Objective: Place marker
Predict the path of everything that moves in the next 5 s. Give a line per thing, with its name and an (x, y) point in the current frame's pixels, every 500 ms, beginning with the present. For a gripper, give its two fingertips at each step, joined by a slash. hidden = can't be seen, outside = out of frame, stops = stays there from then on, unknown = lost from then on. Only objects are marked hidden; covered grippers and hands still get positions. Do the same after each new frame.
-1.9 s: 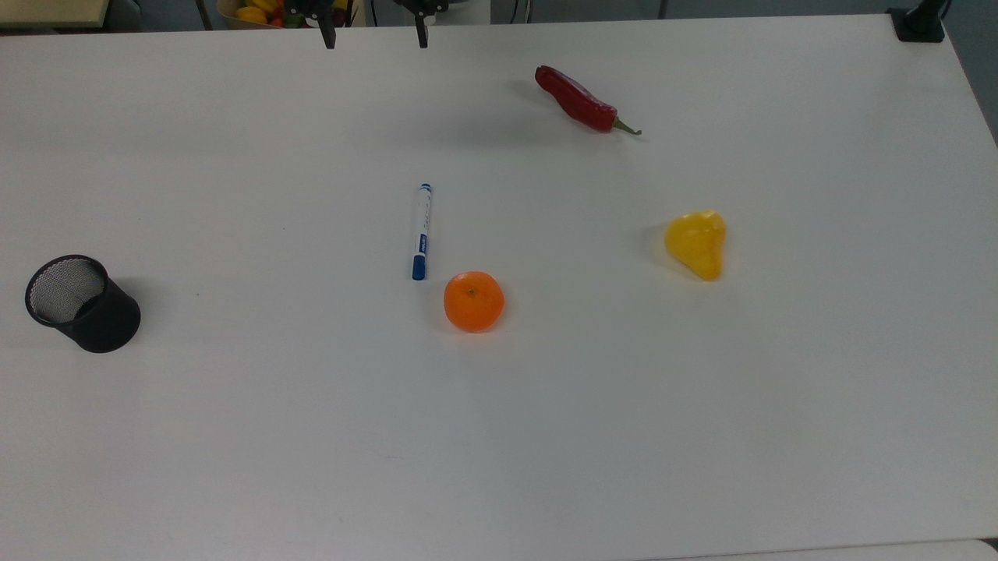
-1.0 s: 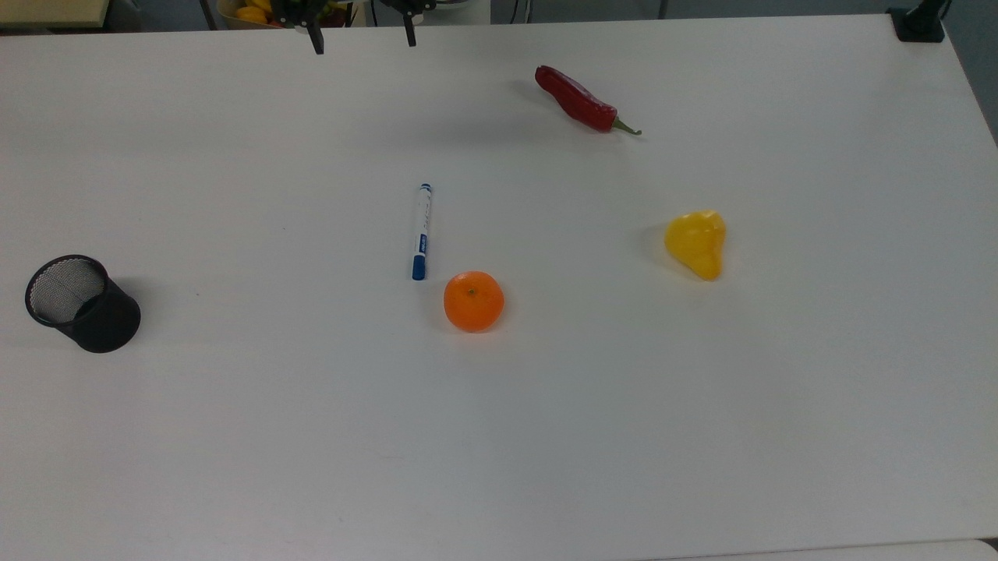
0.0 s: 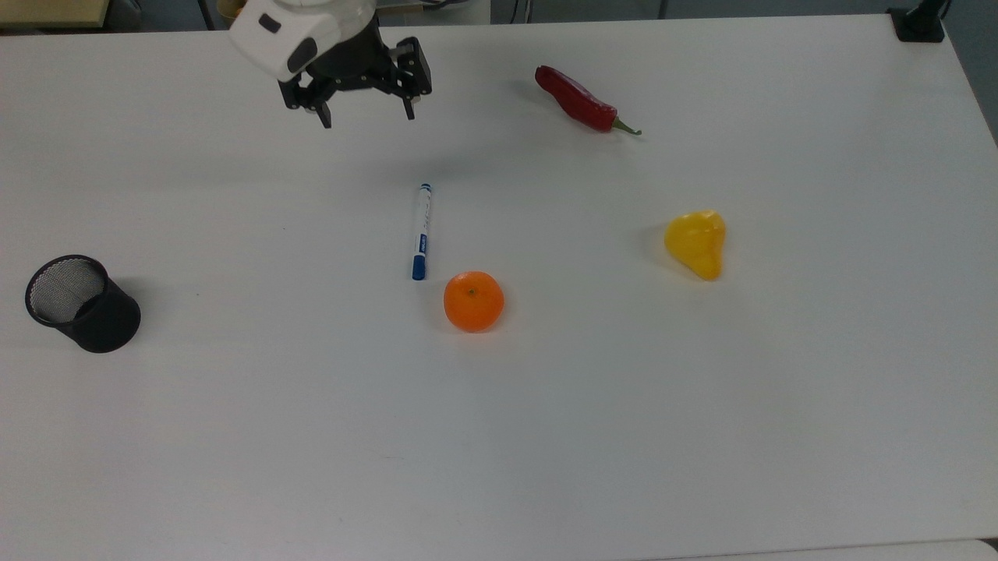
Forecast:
white marker with blue cap: (423, 232) (423, 232) (423, 232) (423, 232) (423, 232) (419, 233) (411, 233) (406, 218) (391, 177) (361, 123) (284, 86)
gripper: (330, 123)/(406, 115) (351, 167)/(423, 160) (370, 212)/(437, 213) (378, 233)/(435, 234) (384, 242)/(432, 243) (397, 244)/(426, 244) (406, 245)/(417, 245) (402, 236)/(413, 236) (384, 192)/(396, 192) (360, 130)/(374, 131) (283, 95)/(298, 97)

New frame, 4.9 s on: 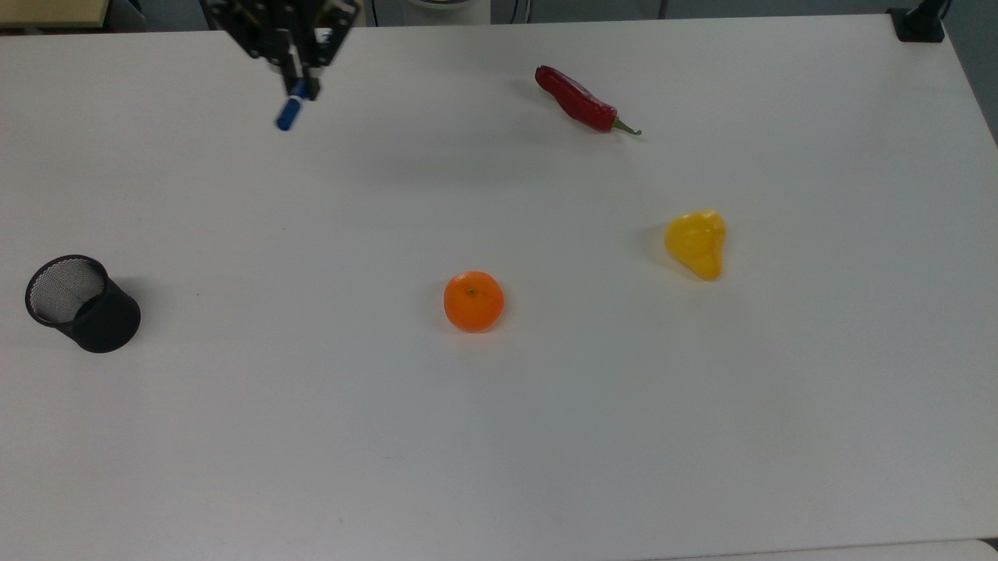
white marker with blue cap: (306, 84) (105, 98) (5, 162) (2, 227) (14, 264) (24, 275) (37, 286) (64, 309) (56, 301) stops
gripper: (299, 95)/(314, 96) (85, 107)/(100, 112) outside outside (0, 273)/(12, 281) (10, 280)/(22, 287) (11, 281)/(22, 288) outside/(44, 295) outside/(14, 274) outside (95, 64)/(160, 92)

